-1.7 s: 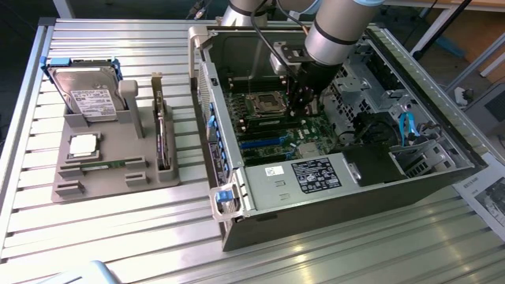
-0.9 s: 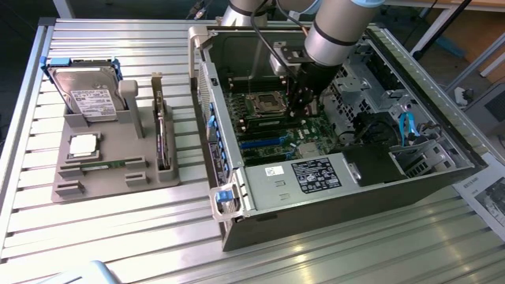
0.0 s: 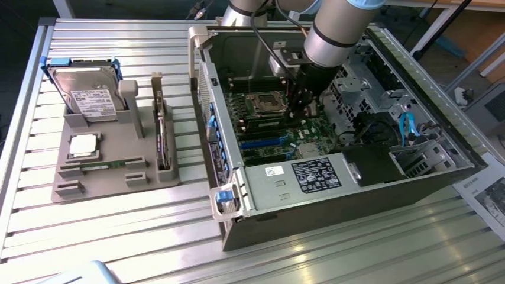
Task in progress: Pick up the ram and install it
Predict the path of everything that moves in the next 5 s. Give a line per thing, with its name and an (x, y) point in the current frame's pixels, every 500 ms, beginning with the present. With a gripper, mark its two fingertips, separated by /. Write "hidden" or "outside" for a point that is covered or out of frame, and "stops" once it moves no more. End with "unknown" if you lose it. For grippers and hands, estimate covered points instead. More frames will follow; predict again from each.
black robot gripper: (290, 121)/(289, 118) (290, 121)/(289, 118) (290, 121)/(289, 118) (290, 121)/(289, 118) (290, 121)/(289, 118) (290, 121)/(289, 117) (291, 119)/(290, 116) (293, 116)/(292, 113) (294, 113)/(294, 110) (296, 110)/(295, 107) (298, 106)/(297, 103)

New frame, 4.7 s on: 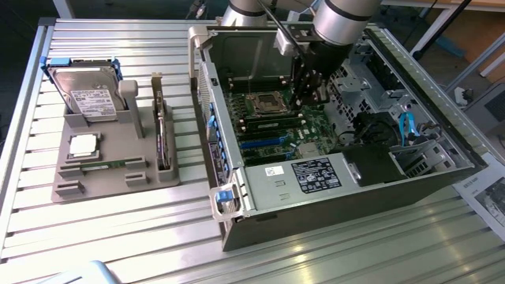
black robot gripper: (297, 109)/(296, 106) (299, 105)/(298, 102) (301, 101)/(300, 98) (303, 97)/(302, 94) (304, 96)/(303, 93) (304, 95)/(303, 92) stops

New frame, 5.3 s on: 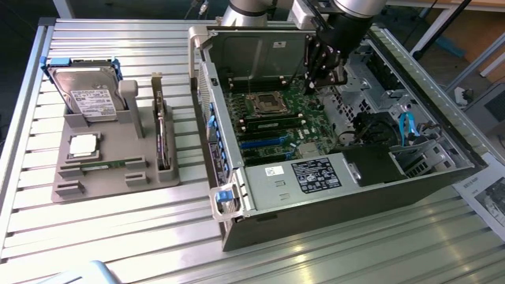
black robot gripper: (309, 94)/(309, 91) (312, 94)/(311, 91) (315, 94)/(314, 91) (317, 94)/(316, 91) (319, 94)/(319, 91) (320, 94)/(319, 91) (320, 95)/(319, 92) (319, 97)/(318, 94) (318, 98)/(317, 95) stops

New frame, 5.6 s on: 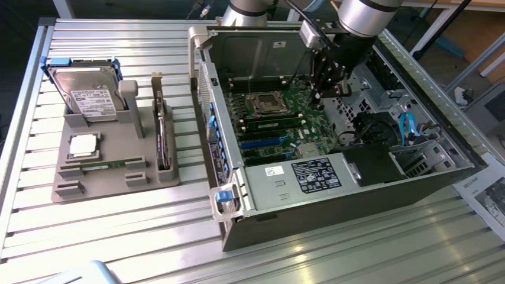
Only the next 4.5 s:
black robot gripper: (315, 103)/(314, 100) (314, 105)/(313, 102) (313, 107)/(312, 104) (312, 109)/(311, 106) (310, 112)/(310, 108) (309, 114)/(308, 110) (308, 116)/(307, 112) stops

